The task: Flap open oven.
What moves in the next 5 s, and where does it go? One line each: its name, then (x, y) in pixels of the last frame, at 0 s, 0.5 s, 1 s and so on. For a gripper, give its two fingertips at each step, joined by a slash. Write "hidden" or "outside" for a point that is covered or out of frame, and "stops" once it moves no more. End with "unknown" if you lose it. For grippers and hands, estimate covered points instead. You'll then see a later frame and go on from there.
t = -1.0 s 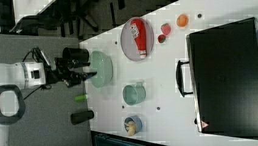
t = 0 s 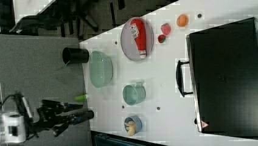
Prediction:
oven door with black handle: (191, 77) (191, 77) (191, 77) (191, 77) (191, 77) (191, 77) (189, 77) (185, 77) (182, 77) stops
robot gripper: (89, 116)/(83, 106) (104, 109)/(101, 104) (128, 100)/(126, 98) (155, 91)/(153, 90) (182, 81)/(180, 82) (189, 78)/(187, 80) (188, 78)/(185, 79) (179, 78)/(177, 79) (172, 78)/(170, 79) (173, 78)/(172, 80) (166, 76)/(165, 77)

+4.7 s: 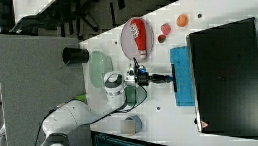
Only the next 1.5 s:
robot gripper: (174, 79)/(173, 80) (159, 74)/(158, 74) (145, 69)/(143, 68) (130, 65)/(128, 62)

